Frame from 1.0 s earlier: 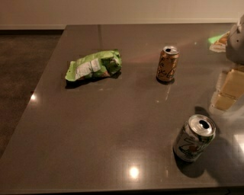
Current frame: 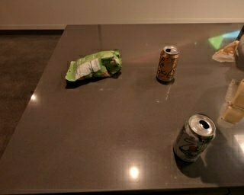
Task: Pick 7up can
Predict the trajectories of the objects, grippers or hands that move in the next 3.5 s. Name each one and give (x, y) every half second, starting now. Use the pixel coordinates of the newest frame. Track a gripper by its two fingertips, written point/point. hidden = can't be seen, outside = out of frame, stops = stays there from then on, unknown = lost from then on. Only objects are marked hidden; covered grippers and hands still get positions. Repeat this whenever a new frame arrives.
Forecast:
silver and green 7up can: (194, 138) (194, 138) (194, 138) (194, 138) (194, 138) (196, 127) (197, 116) (198, 109)
robot gripper: (213, 58)/(222, 126) (206, 72)/(222, 145) (195, 85)/(218, 161) (191, 95)/(212, 165) (187, 110)/(198, 154) (190, 100)/(200, 141) (193, 90)/(202, 128) (194, 84)/(203, 119)

